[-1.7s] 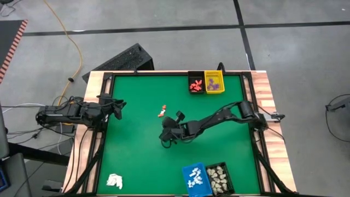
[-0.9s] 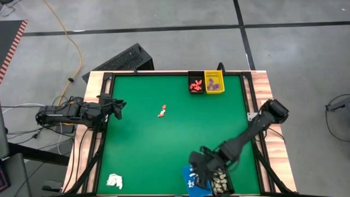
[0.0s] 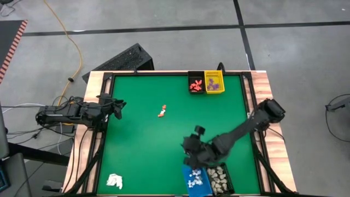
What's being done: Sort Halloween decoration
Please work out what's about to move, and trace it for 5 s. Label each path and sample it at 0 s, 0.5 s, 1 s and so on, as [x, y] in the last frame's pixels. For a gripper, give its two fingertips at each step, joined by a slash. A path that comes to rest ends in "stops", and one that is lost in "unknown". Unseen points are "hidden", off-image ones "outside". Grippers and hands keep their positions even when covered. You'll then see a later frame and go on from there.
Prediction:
white ghost figurine: [162, 112] hidden [161, 114] hidden hidden hidden hidden hidden [157, 116] [158, 115] [163, 124]
orange pumpkin figurine: [160, 115] hidden [160, 115] [160, 117] [158, 119] [157, 120] [155, 120] stops
robot's right gripper: [182, 145]/[184, 138] [161, 130]/[161, 124] [160, 116]/[160, 111] [161, 120]/[160, 114] [157, 123]/[157, 117] [157, 122]/[156, 116] [158, 122]/[158, 114] [159, 120]/[159, 112] [159, 119]/[160, 114] [160, 115]/[160, 115] [162, 122]/[162, 121]

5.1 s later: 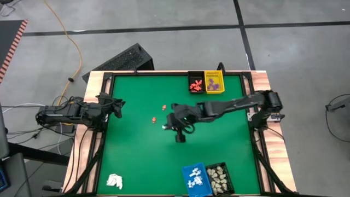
white ghost figurine: [164, 127] [179, 161] hidden hidden hidden [196, 179] stops
robot's right gripper: [164, 127]/[164, 126] [180, 162]/[179, 160] [194, 183]/[194, 181] [198, 179]/[199, 175] [193, 179]/[194, 172] [170, 140]/[169, 133] [158, 113]/[157, 106] [160, 104]/[161, 98] [161, 106]/[163, 100] [161, 109]/[163, 104] [163, 108]/[164, 106]

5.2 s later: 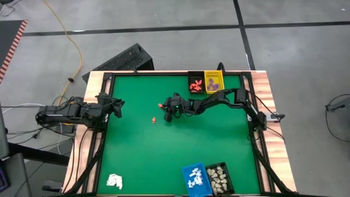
orange pumpkin figurine: [160, 106] [160, 107] [157, 98] [175, 79] [192, 62] hidden hidden [193, 85] hidden hidden [193, 85]
robot's right gripper: [164, 108]/[164, 106] [163, 107]/[163, 107] [160, 99]/[160, 99] [176, 80]/[176, 80] [195, 63]/[195, 63] [195, 74]/[195, 74] [197, 82]/[197, 82] [197, 84]/[199, 81] [189, 78]/[191, 75] [165, 101]/[166, 97] [153, 123]/[153, 116]

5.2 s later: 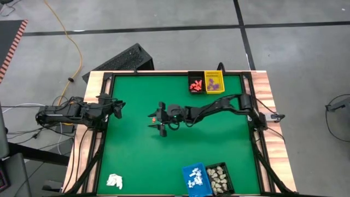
orange pumpkin figurine: [154, 120] [154, 119] [155, 119] [155, 119] hidden [171, 157] [171, 155] hidden hidden hidden hidden
robot's right gripper: [149, 125]/[149, 116] [149, 122]/[151, 114] [152, 124]/[154, 116] [154, 122]/[155, 117] [152, 119]/[153, 118] [152, 117]/[152, 117] [172, 146]/[170, 139] [170, 160]/[168, 150] [172, 161]/[170, 151] [171, 157]/[170, 151] [170, 155]/[170, 153]

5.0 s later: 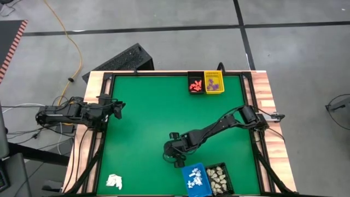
robot's left gripper: [123, 102]/[125, 104] [123, 102]/[125, 104] [123, 102]/[125, 104] [123, 102]/[125, 104] [123, 102]/[125, 104] [123, 102]/[125, 103] [123, 102]/[125, 103] [123, 101]/[125, 103] [124, 100]/[127, 101] [127, 96]/[128, 99] [121, 93]/[122, 96]
robot's right gripper: [170, 155]/[170, 153] [174, 151]/[174, 150] [183, 127]/[182, 126] [193, 86]/[194, 84] [194, 75]/[195, 74] [196, 80]/[197, 78] [195, 82]/[199, 77] [193, 79]/[196, 72] [204, 94]/[205, 86] [216, 111]/[214, 101] [233, 111]/[231, 101]

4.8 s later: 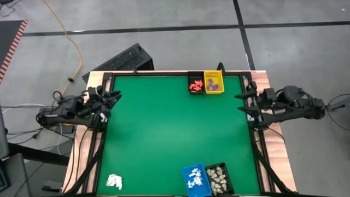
robot's left gripper: [121, 92]/[122, 95] [127, 98]/[128, 100] [135, 109]/[136, 111] [134, 112]/[135, 115] [134, 118]/[134, 122] [134, 119]/[134, 123] [133, 116]/[134, 120] stops
robot's right gripper: [230, 110]/[228, 99] [233, 112]/[231, 103] [225, 115]/[224, 107] [220, 119]/[219, 110] [218, 120]/[218, 111] stops

